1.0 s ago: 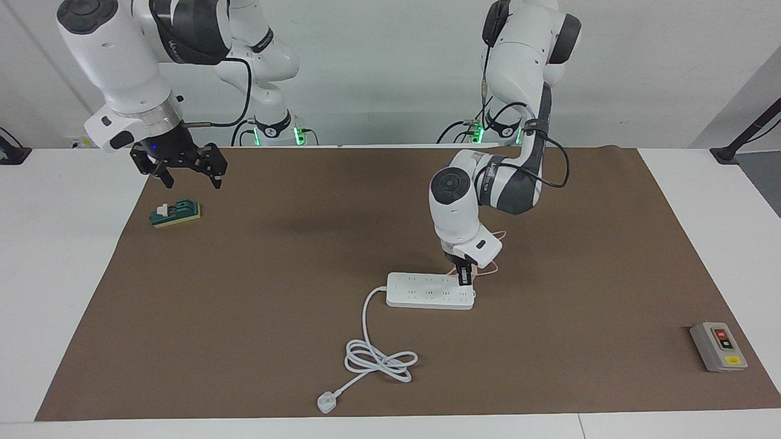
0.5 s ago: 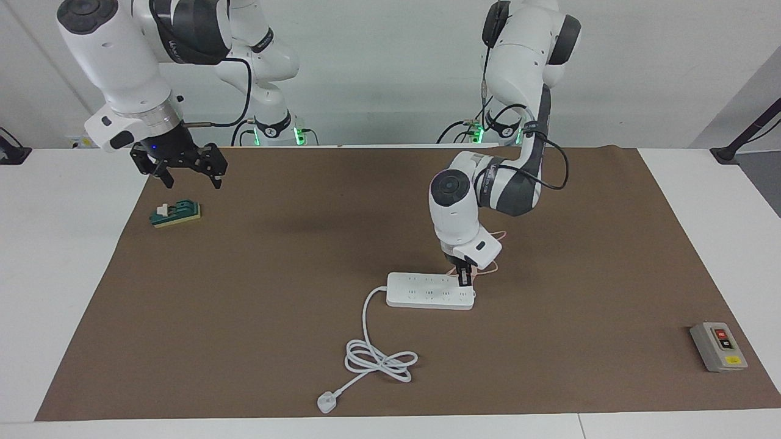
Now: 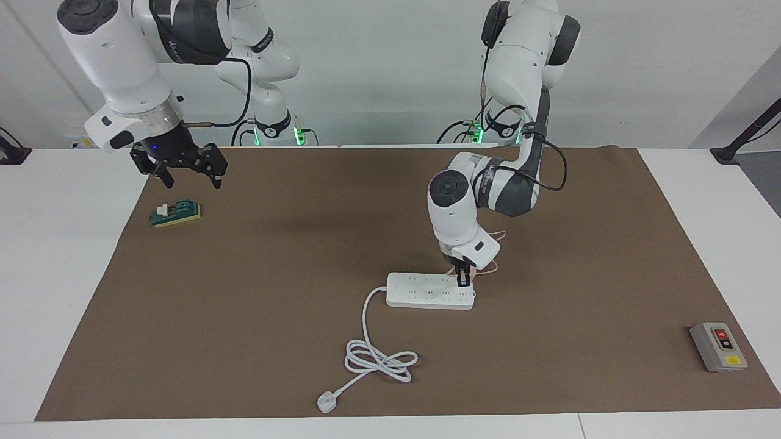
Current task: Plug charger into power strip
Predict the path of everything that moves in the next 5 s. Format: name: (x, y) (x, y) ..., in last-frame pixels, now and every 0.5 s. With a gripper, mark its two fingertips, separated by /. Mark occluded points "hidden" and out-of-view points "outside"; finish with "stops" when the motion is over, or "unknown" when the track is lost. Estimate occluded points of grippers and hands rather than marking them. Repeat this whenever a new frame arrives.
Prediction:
robot's left gripper: (465, 283)/(464, 272) (465, 283)/(464, 273) (465, 284)/(463, 273) (464, 286)/(462, 276) (464, 286)/(463, 275) (463, 289)/(461, 269) (471, 284)/(467, 251) (498, 246)/(502, 214) (548, 224)/(565, 195) (613, 174)/(646, 157) (624, 160)/(665, 151)

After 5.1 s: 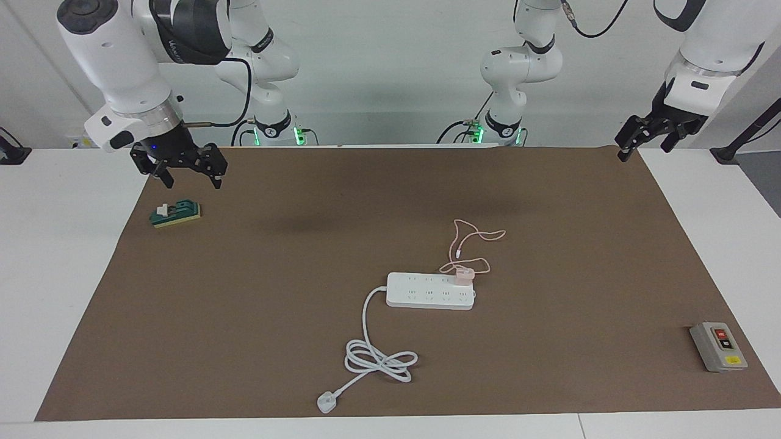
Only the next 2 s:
robot's left gripper: (625, 157)/(664, 148) (627, 151)/(666, 142) (628, 147)/(667, 138) (614, 147)/(653, 141) (610, 147)/(648, 142)

